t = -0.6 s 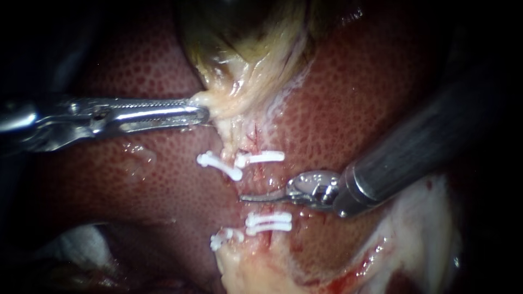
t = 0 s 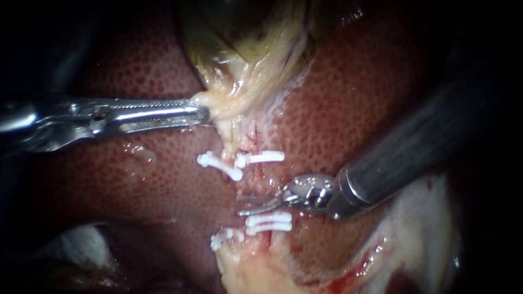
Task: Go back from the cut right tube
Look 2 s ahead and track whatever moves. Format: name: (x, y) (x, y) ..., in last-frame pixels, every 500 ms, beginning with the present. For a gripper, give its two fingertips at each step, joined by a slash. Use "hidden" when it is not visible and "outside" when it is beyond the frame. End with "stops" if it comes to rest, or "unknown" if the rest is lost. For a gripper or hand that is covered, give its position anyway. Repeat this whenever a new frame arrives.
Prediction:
left gripper: (203, 103)/(209, 117) (202, 103)/(208, 117) (202, 103)/(208, 117) (217, 111)/(223, 123) (239, 114)/(244, 123)
right gripper: (237, 198)/(237, 214) (264, 188)/(269, 216) (297, 166)/(305, 203) (317, 148)/(323, 188) (319, 147)/(324, 189)

